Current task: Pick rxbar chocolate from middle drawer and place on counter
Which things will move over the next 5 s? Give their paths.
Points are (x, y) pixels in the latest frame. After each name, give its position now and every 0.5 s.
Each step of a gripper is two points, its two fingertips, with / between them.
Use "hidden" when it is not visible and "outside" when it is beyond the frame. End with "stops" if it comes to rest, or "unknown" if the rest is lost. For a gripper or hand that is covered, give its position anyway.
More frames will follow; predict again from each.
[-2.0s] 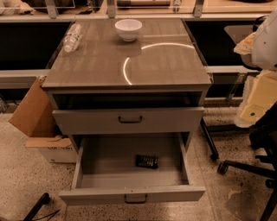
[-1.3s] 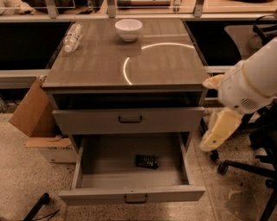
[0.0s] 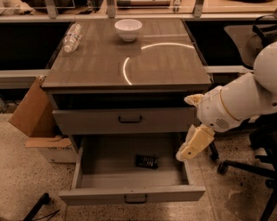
white gripper with yellow fingers: (185, 99)/(178, 158) (181, 117)/(172, 171) (175, 130)/(164, 178) (168, 139)/(157, 181) (167, 143)/(157, 185) (165, 143)/(155, 182) (163, 142)/(154, 180) (160, 139)/(151, 175) (157, 139)/(150, 175) (154, 141)/(147, 176) (150, 143)/(144, 177)

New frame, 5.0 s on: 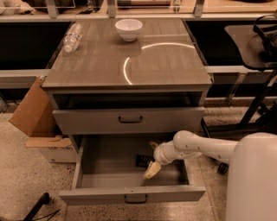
black chocolate RXBAR: (147, 162) (147, 162) (147, 162) (147, 162) (146, 161) (148, 160) (153, 158) (156, 156) (156, 156) (155, 155) (156, 151)
white gripper with yellow fingers: (150, 143)/(144, 177) (150, 145)/(143, 178) (148, 149)/(142, 174) (145, 153)/(141, 169) (144, 155)/(142, 167) (145, 154)/(143, 166) (149, 151)/(147, 164) (153, 149)/(151, 163) (151, 149)/(151, 163) (150, 147)/(152, 163) (151, 143)/(154, 160)

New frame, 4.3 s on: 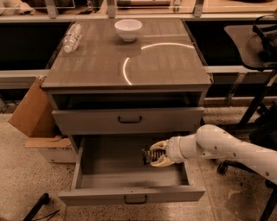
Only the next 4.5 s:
black chocolate RXBAR: (155, 156) (156, 152) (157, 152) (160, 135) (162, 120) (161, 107) (156, 87) (153, 66) (153, 56) (152, 48)
white gripper with yellow fingers: (150, 148)/(151, 164) (151, 144)/(153, 161) (152, 144)/(155, 161) (153, 127)/(157, 145) (154, 111)/(158, 131) (153, 98)/(156, 118) (149, 77)/(152, 98) (145, 55)/(148, 77) (145, 45)/(146, 66) (146, 39)/(146, 57)

